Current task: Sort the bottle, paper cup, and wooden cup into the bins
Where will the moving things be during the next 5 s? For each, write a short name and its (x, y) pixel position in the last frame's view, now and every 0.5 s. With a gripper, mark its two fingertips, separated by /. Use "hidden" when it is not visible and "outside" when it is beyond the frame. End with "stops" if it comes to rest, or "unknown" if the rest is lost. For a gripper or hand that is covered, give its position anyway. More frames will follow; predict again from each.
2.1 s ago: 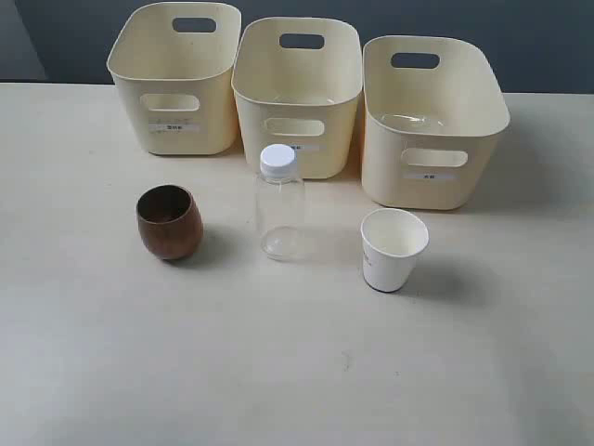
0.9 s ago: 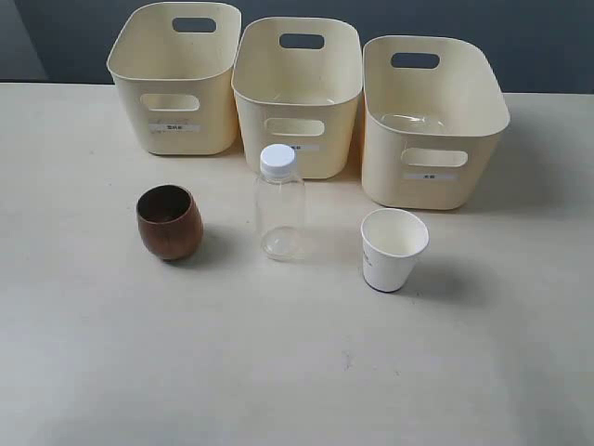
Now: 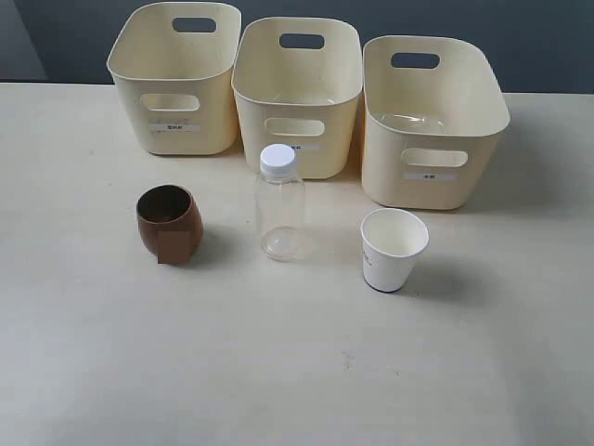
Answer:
robot's right gripper: outside outside outside outside (362, 81)/(362, 81) (304, 125)/(310, 115) (263, 141)/(306, 97) (252, 167)/(294, 127) (251, 168)/(292, 130) (253, 183)/(293, 146) (262, 176)/(285, 154)

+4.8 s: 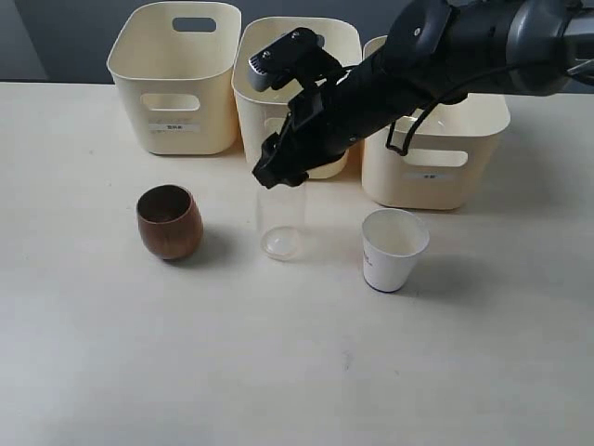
clear plastic bottle with white cap: (280, 203) (283, 201) (249, 148) (158, 26) (153, 49) (181, 58) (188, 62) (182, 78) (176, 84) stops
robot's right gripper: (259, 177)/(287, 151) (262, 177)/(284, 154) (224, 130)/(247, 99) outside outside (165, 29)/(192, 3) (170, 36)/(198, 12) (167, 38)/(201, 10) (165, 37)/(205, 7) outside (219, 48)/outside

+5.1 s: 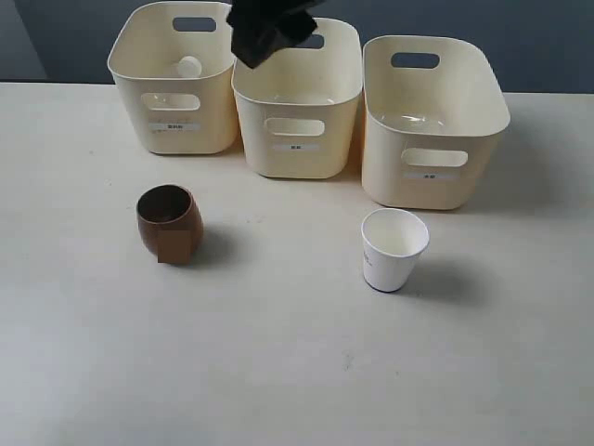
white paper cup: (394, 249) (394, 249) (394, 249) (393, 249) (391, 249) (390, 249) (373, 177) (330, 53) (311, 31) (313, 71) (301, 109)
robot's right gripper: (241, 58)/(282, 9) (319, 215)/(348, 166) (360, 284)/(383, 233) (359, 273)/(379, 221) (365, 276)/(381, 226) (369, 282)/(378, 252) (376, 227)/(376, 227) (310, 54)/(311, 53) (303, 40)/(304, 39) (298, 78)/(299, 77) (295, 102)/(305, 90)

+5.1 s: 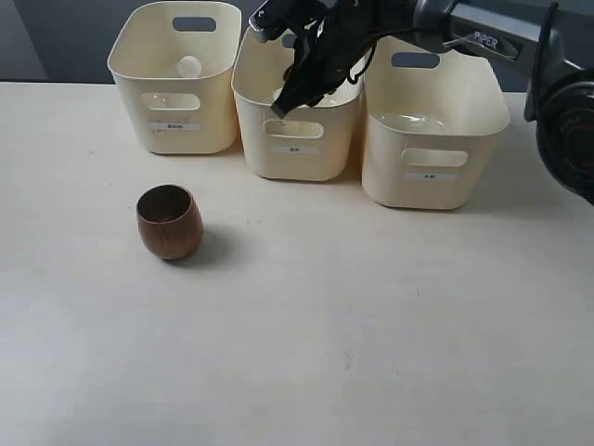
brown wooden cup: (170, 222) (170, 222) (170, 222) (170, 222) (171, 222) (173, 221) (199, 176) (252, 86) (319, 52) (425, 66) (457, 62)
robot's right gripper: (291, 102)/(307, 85) (288, 83)/(308, 63) (196, 131)/(207, 108) (143, 225)/(152, 176) (154, 244)/(161, 198) (159, 257)/(165, 225) (171, 213)/(172, 203) (236, 114)/(238, 102) (301, 90)/(303, 77) (404, 101)/(409, 89) (443, 68)/(451, 60)

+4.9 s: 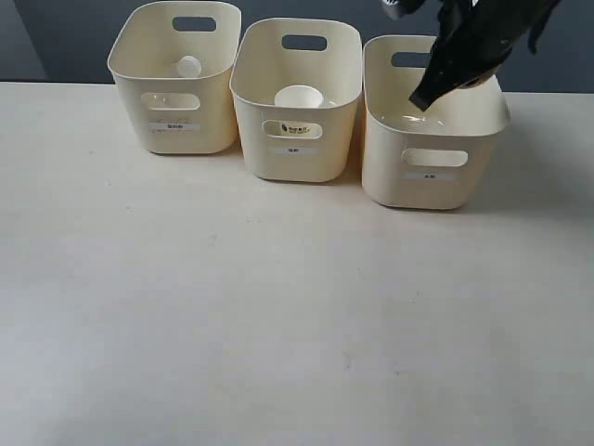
brown wooden cup: (464, 58) (433, 76) (422, 90) (430, 109) (425, 117) (421, 125) (418, 131) stops
robot's right gripper: (443, 75)/(451, 66) (405, 93)/(411, 87) (400, 108)/(406, 103) (407, 131)/(413, 127) (402, 139)/(411, 133) (397, 139)/(414, 126) (413, 99)/(432, 85) (468, 35)/(469, 35) outside outside outside

